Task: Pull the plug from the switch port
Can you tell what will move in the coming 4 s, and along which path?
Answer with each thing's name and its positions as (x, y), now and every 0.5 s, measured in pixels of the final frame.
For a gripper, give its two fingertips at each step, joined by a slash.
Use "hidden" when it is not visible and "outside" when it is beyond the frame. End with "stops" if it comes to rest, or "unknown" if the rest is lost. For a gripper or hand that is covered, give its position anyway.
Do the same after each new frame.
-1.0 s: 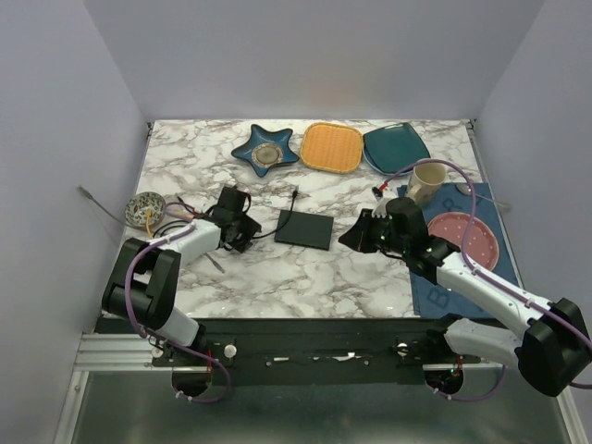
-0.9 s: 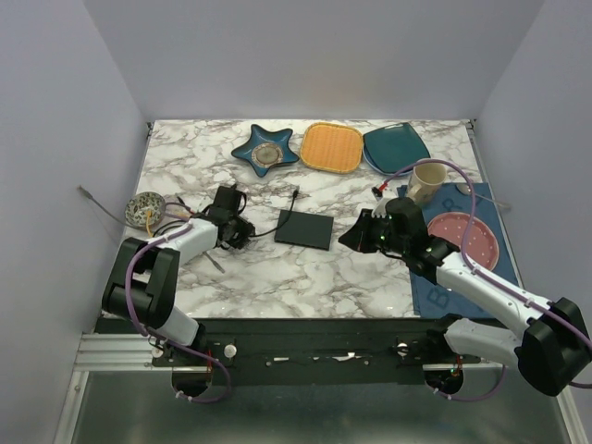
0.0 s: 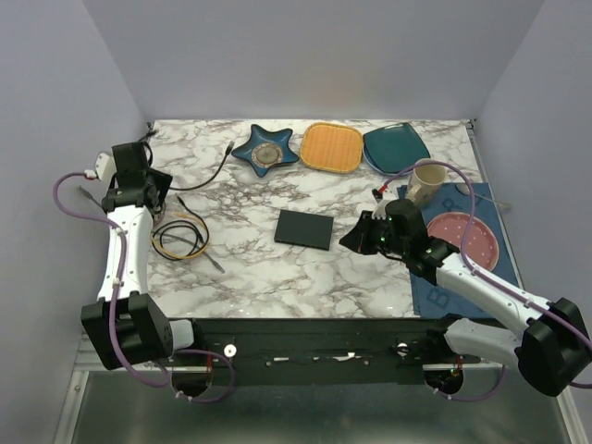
black network cable: (184, 173) (183, 203) stops
robot's left gripper: (163, 191)/(168, 180) (177, 219)/(193, 192) (244, 226)/(258, 216) (266, 219)/(266, 219) (280, 238)/(280, 238) (278, 251)/(278, 251) (274, 252)/(275, 251) (229, 227)/(253, 211) (232, 234)/(258, 221)
robot's right gripper: (341, 241)/(342, 241) (341, 241)/(343, 241) (343, 244)/(343, 244) (334, 233)/(334, 233) (340, 242)/(340, 242) (341, 245)/(341, 245) (343, 237)/(343, 237) (351, 208)/(376, 211) (334, 209)/(360, 203)

